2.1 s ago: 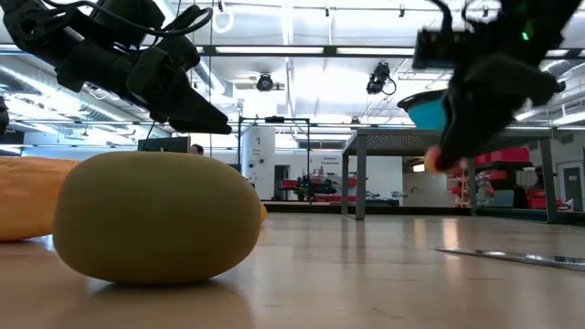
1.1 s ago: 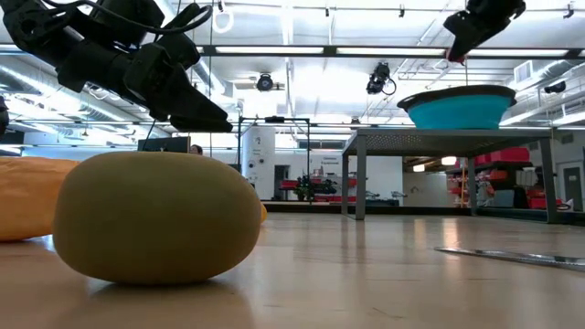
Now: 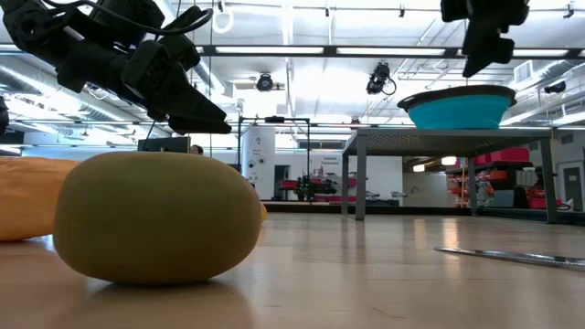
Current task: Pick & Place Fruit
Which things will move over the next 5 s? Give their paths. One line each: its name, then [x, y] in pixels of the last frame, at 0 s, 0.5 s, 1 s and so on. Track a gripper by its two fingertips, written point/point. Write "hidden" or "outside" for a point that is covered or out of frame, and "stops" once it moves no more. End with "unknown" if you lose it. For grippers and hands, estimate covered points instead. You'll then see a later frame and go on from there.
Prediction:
brown kiwi: hidden hidden hidden hidden hidden hidden hidden hidden [531, 105] [452, 69] [448, 60]
robot's right gripper: [465, 56]/[467, 78] [543, 94]/[537, 117] outside outside outside outside outside outside [517, 102]/[529, 99] [427, 72]/[446, 68] [438, 60]/[458, 55]

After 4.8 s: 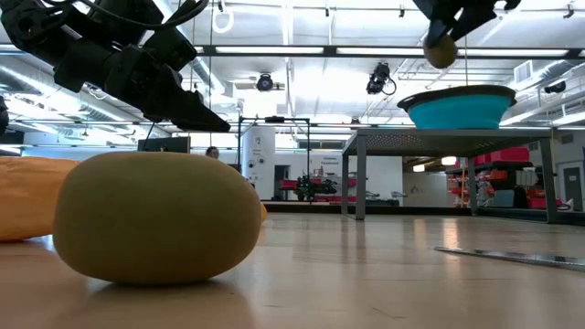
brown kiwi: [440, 51] [460, 72] hidden hidden hidden hidden hidden hidden hidden hidden hidden
small orange fruit piece: [252, 212] [252, 212] [252, 212] [252, 212] [252, 212] [252, 212] [252, 212] [252, 212] [265, 183] [277, 155] [290, 126]
robot's left gripper: [229, 128]/[218, 120] [226, 133]/[216, 125] [226, 132]/[216, 125] [227, 132]/[216, 125] [230, 125]/[219, 116] [229, 108]/[220, 97] [217, 120]/[212, 112] [218, 125]/[214, 119] [217, 126]/[213, 119] [217, 127]/[212, 120] [213, 133]/[208, 127]
robot's right gripper: [428, 47]/[448, 44] [447, 71]/[467, 64] [440, 72]/[466, 64] [361, 43]/[376, 63] [316, 73]/[327, 93] [292, 118]/[307, 125] [259, 149]/[279, 155] [240, 194]/[262, 191] [236, 217]/[257, 212] [243, 216]/[255, 212] [281, 124]/[291, 124]

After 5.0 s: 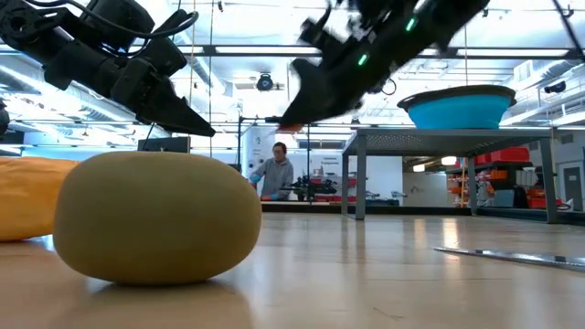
small orange fruit piece: [290, 126] [384, 67] hidden hidden hidden hidden hidden hidden hidden hidden hidden
robot's left gripper: [213, 133]/[208, 127] [213, 133]/[208, 127] [213, 133]/[208, 127] [213, 133]/[208, 128] [213, 133]/[208, 128] [213, 134]/[210, 130] [200, 151]/[203, 146] [144, 167]/[154, 169] [129, 174]/[145, 175] [132, 185]/[151, 187] [120, 202]/[142, 209]
robot's right gripper: [281, 124]/[291, 124] [388, 47]/[397, 44] [434, 61]/[444, 55] [451, 78]/[462, 72] [444, 84]/[462, 75] [377, 45]/[379, 63] [374, 48]/[370, 69] [351, 79]/[350, 90] [341, 95]/[340, 105] stops

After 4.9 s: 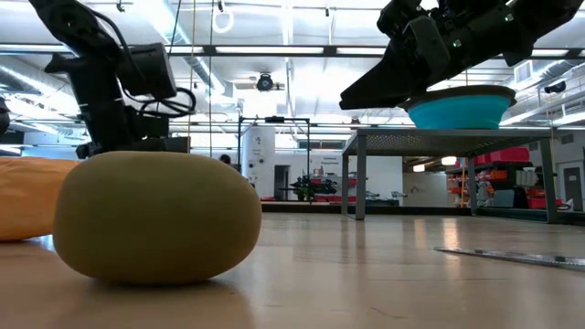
small orange-red fruit: hidden hidden hidden hidden hidden [260, 85] [261, 79] [263, 73] [270, 78] [286, 80] [293, 79]
robot's left gripper: [125, 197]/[146, 202] [119, 207]/[140, 215] [128, 208]/[140, 212] [145, 205]/[151, 207] [245, 125]/[247, 123] [264, 91]/[267, 79] [265, 91]/[269, 76] [268, 82]/[271, 66] [269, 76]/[272, 59] [303, 89]/[306, 73] [301, 96]/[305, 80]
robot's right gripper: [342, 98]/[340, 106] [338, 101]/[338, 105] [336, 108]/[338, 111] [336, 108]/[339, 114] [334, 99]/[335, 107] [312, 54]/[315, 55] [285, 54]/[291, 52] [268, 36]/[277, 32] [267, 48]/[276, 38] [272, 86]/[276, 73] [274, 87]/[280, 75]

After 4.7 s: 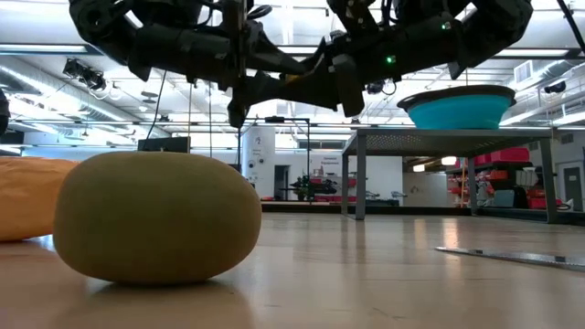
small orange-red fruit: [292, 78] [294, 79] [295, 80] [298, 83] [303, 85] [308, 88] hidden hidden hidden hidden hidden
robot's left gripper: [303, 91]/[306, 74] [301, 96]/[305, 79] [301, 94]/[305, 78] [302, 94]/[305, 78] [300, 102]/[305, 76] [287, 92]/[291, 62] [261, 92]/[267, 71] [254, 106]/[257, 87] [248, 106]/[247, 89] [235, 120]/[230, 105] [213, 112]/[199, 89]
robot's right gripper: [275, 92]/[281, 77] [275, 90]/[280, 78] [281, 97]/[284, 86] [283, 96]/[287, 86] [284, 97]/[287, 86] [292, 103]/[296, 94] [300, 80]/[309, 76] [365, 61]/[372, 62] [431, 64]/[442, 65] [440, 69]/[459, 68] [395, 31]/[394, 51]

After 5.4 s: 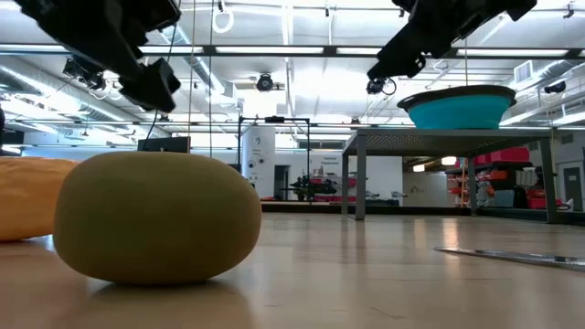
yellow-orange mango: [20, 198] [15, 198] [10, 197] [5, 198] [11, 201] [133, 137] [239, 94] [283, 82] [308, 36] [318, 26] [327, 15]
robot's left gripper: [171, 107]/[140, 75] [109, 110]/[60, 75] [41, 167]/outside [8, 202]/outside [27, 202]/outside [149, 122]/[114, 125] [263, 77]/[259, 82] [286, 82]/[282, 71] [316, 28]/[311, 9] [336, 4]/outside outside
robot's right gripper: [379, 57]/[369, 75] [371, 59]/[361, 77] [362, 74]/[352, 90] [365, 69]/[353, 86] [362, 68]/[352, 85] [360, 68]/[351, 85] [339, 50]/[338, 64] [330, 9]/[323, 22] outside outside outside

